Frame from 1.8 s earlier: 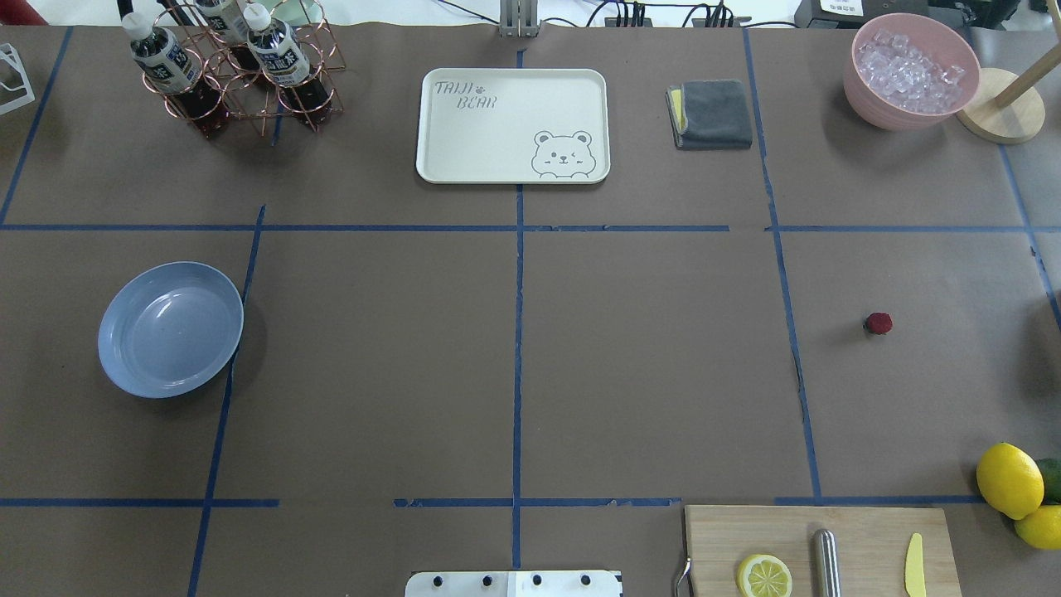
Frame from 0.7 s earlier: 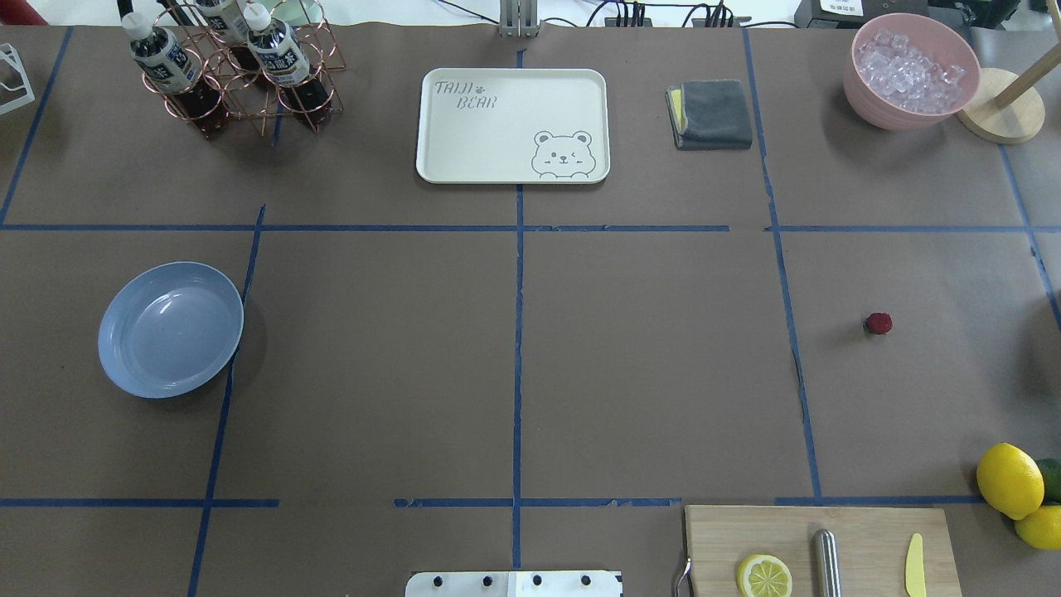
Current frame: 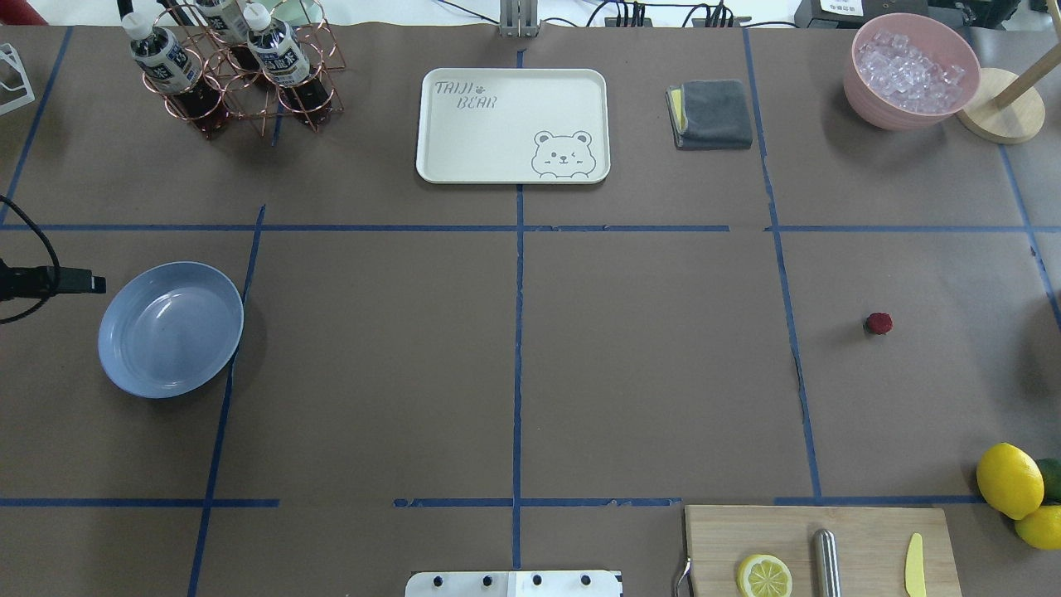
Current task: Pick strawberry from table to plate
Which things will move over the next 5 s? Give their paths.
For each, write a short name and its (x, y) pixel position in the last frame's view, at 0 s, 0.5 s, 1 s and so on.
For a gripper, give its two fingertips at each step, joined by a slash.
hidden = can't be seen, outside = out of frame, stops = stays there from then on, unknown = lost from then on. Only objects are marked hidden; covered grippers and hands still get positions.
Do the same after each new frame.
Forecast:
blue plate: (171, 328) (171, 328) (172, 328) (177, 334) (197, 305) (316, 279) (461, 300) (517, 324) (522, 333) stops
robot's left gripper: (47, 290)/(103, 287) (81, 314)/(134, 311) (104, 320)/(130, 320) (116, 318)/(120, 318) (107, 307)/(110, 307) (252, 277)/(255, 276) (415, 305)/(418, 304) (454, 338)/(457, 337) (454, 343)/(456, 342) (438, 343)/(470, 333) (379, 292)/(441, 276)
robot's right gripper: outside outside outside outside outside outside outside (1057, 188)/outside (986, 207)/(1048, 218) (917, 245)/(978, 255) (891, 297)/(952, 299)

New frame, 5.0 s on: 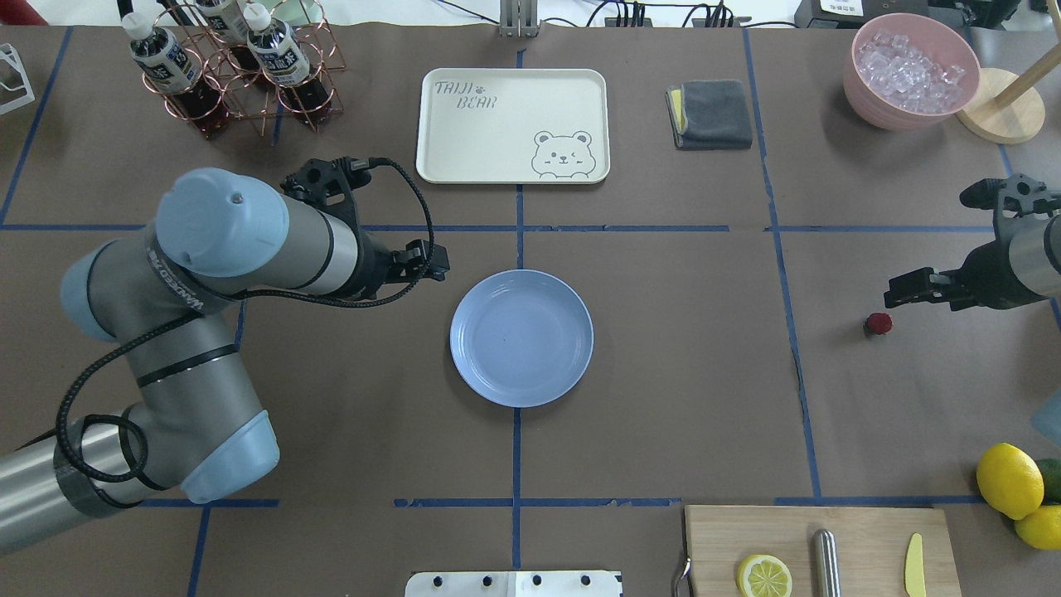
red strawberry: (879, 323) (879, 323) (879, 323) (879, 323) (866, 315) (809, 288) (679, 281) (572, 308) hidden (511, 330) (511, 330)
robot's left gripper: (377, 290)/(439, 274) (328, 264)/(392, 251) (319, 262)/(383, 249) (318, 261)/(383, 249) (314, 256)/(378, 243) (243, 230)/(308, 226) (93, 182)/(160, 195) outside/(37, 178) outside/(4, 180) outside/(1, 181) outside
robot's right gripper: (890, 298)/(951, 300) (862, 320)/(921, 318) (852, 319)/(904, 317) (867, 324)/(894, 323) (868, 321)/(889, 320) (807, 284)/(828, 283) (663, 279)/(686, 279) (561, 309)/(583, 308) (515, 329)/(537, 327) (497, 326)/(535, 322) (547, 271)/(617, 263)

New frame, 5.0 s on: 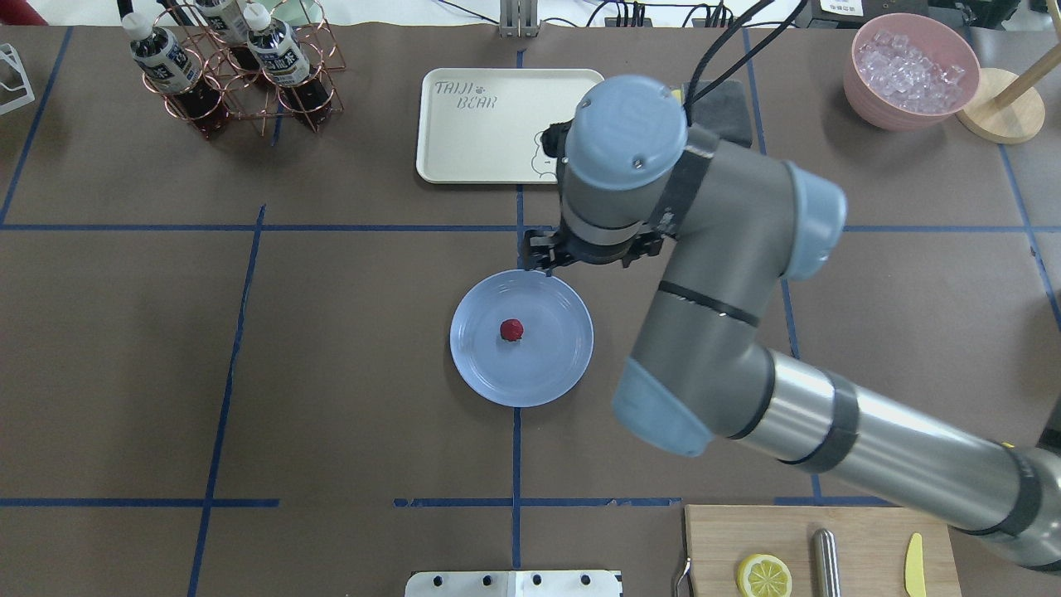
robot's right gripper: (554, 269)/(623, 260) (798, 214)/(870, 194) (1007, 211)/outside outside outside outside outside stops

